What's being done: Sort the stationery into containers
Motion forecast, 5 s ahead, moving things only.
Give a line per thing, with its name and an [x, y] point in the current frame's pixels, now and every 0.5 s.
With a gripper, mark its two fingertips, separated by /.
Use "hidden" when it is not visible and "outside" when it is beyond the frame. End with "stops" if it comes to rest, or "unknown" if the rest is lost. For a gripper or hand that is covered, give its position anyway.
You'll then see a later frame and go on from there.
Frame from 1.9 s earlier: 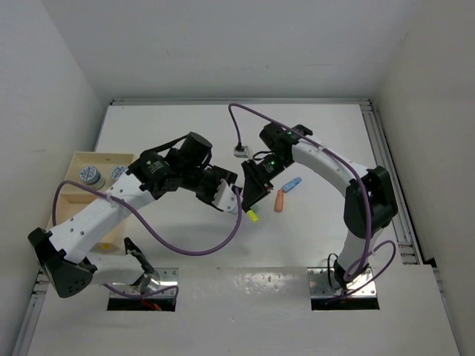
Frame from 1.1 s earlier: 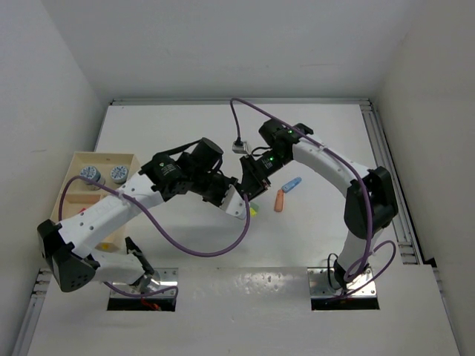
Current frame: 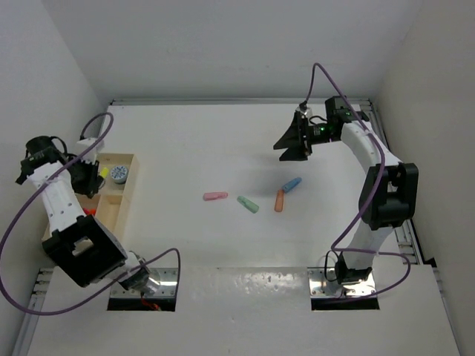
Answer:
yellow-capped highlighter: [99, 180] [73, 204] [70, 206] hidden hidden hidden hidden hidden hidden hidden hidden
blue translucent cutter: [292, 185] [292, 185] [292, 185] [292, 185] [292, 185] [292, 185] [292, 185] [287, 187] [263, 152] [251, 137] [239, 145]
robot's left gripper: [92, 189]/[96, 190] [66, 214]/[70, 214] [61, 217]/[65, 218] [56, 205]/[76, 210] [156, 141]/[170, 155] [170, 146]/[187, 156] [149, 140]/[171, 149] [151, 142]/[171, 153] [161, 132]/[180, 143] [210, 143]/[223, 151] [227, 139]/[239, 146]
robot's right gripper: [274, 148]/[279, 158] [274, 150]/[280, 160] [275, 156]/[282, 165] [286, 169]/[298, 172] [302, 185]/[315, 184] [292, 182]/[308, 184] [287, 179]/[302, 183] [291, 183]/[292, 183] [265, 149]/[266, 150] [252, 130]/[253, 131] [239, 138]/[241, 139]

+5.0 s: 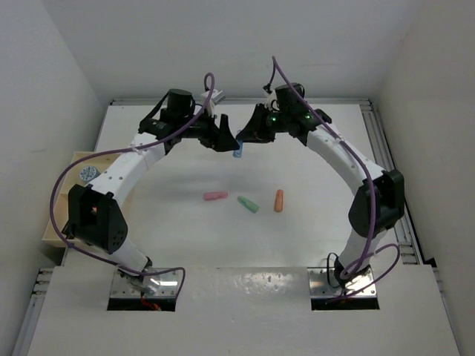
blue translucent cutter: [238, 145] [231, 145] [165, 169] [102, 203] [100, 214] hidden hidden hidden hidden hidden hidden
orange translucent cutter: [279, 200] [279, 200] [279, 200] [279, 200] [279, 200] [279, 200] [279, 200] [282, 200] [271, 188] [234, 146] [217, 147]
robot's left gripper: [227, 139]/[239, 146] [233, 144]/[234, 145] [139, 147]/[142, 148] [103, 203]/[107, 203] [100, 214]/[104, 214] [88, 199]/[103, 200] [84, 189]/[101, 190] [86, 190]/[105, 191] [121, 167]/[137, 172] [193, 151]/[205, 160] [211, 147]/[222, 155]
robot's right gripper: [239, 138]/[241, 139] [234, 136]/[237, 137] [280, 150]/[290, 155] [295, 173]/[307, 176] [293, 180]/[305, 181] [289, 188]/[301, 188] [281, 196]/[293, 196] [277, 199]/[287, 198] [272, 188]/[275, 188] [234, 137]/[237, 138] [215, 143]/[218, 144]

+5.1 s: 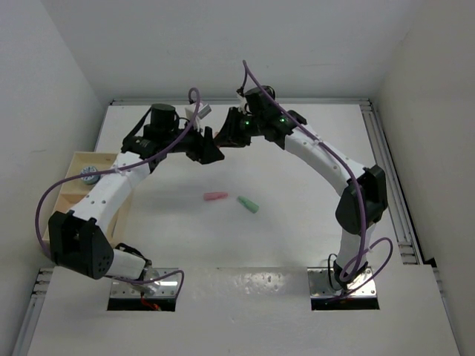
orange translucent cutter: [217, 146] [173, 152] [134, 170] [107, 220] hidden [108, 231] stops
green translucent cutter: [248, 204] [248, 204] [248, 204] [248, 204] [248, 204] [248, 204] [245, 192] [233, 154] [215, 144] [211, 145] [208, 145]
robot's left gripper: [214, 149]/[223, 155] [197, 150]/[199, 151] [114, 181]/[118, 181] [101, 228]/[105, 228] [91, 220]/[108, 220] [91, 208]/[108, 208] [91, 203]/[108, 204] [153, 158]/[165, 165] [196, 148]/[206, 153] [202, 144]/[212, 148] [205, 147]/[211, 149]
robot's right gripper: [215, 142]/[218, 143] [212, 145]/[223, 149] [261, 177]/[270, 176] [260, 192]/[269, 189] [257, 196]/[266, 192] [245, 207]/[253, 200] [249, 201]/[251, 199] [235, 141]/[238, 141] [214, 142]/[217, 143] [211, 141]/[214, 142] [208, 141]/[211, 142]

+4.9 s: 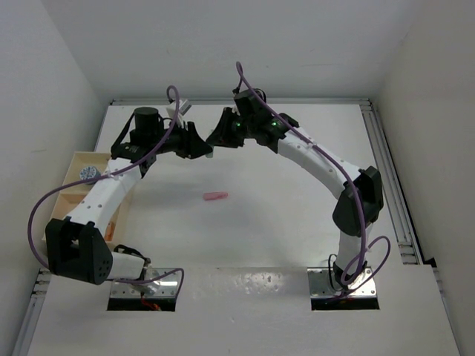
green translucent cutter: [210, 145] [196, 147] [131, 159] [103, 209] [111, 228] stops
pink translucent cutter: [215, 196] [215, 196] [215, 196] [215, 196] [215, 196] [215, 196] [215, 196] [216, 195] [222, 188] hidden hidden
robot's left gripper: [205, 146]/[211, 148] [203, 150]/[204, 150] [124, 164]/[127, 164] [97, 218]/[101, 218] [94, 223]/[107, 223] [97, 204]/[109, 206] [101, 188]/[113, 192] [108, 162]/[117, 167] [159, 149]/[164, 160] [224, 175]/[222, 187] [227, 171]/[224, 188]
robot's right gripper: [209, 141]/[212, 142] [200, 140]/[211, 145] [237, 151]/[247, 151] [242, 175]/[249, 171] [235, 180]/[241, 173] [224, 194]/[226, 184] [222, 201]/[223, 190] [222, 195]/[222, 194] [230, 179]/[231, 178] [230, 179]/[231, 179] [232, 185]/[233, 184]

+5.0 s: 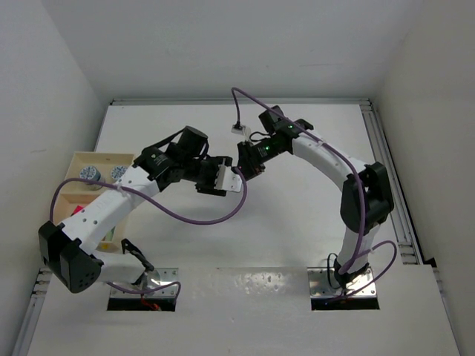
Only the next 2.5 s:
pink translucent cutter: hidden hidden hidden [105, 208] [107, 219] [111, 224]
robot's left gripper: [227, 171]/[224, 188] [227, 184]/[226, 189] [174, 162]/[177, 165] [107, 204]/[111, 204] [101, 218]/[108, 218] [102, 174]/[125, 182]
robot's right gripper: [232, 185]/[233, 184] [230, 188]/[231, 188] [252, 161]/[261, 162] [275, 167]/[287, 166] [276, 169]/[289, 167] [287, 172]/[301, 170]

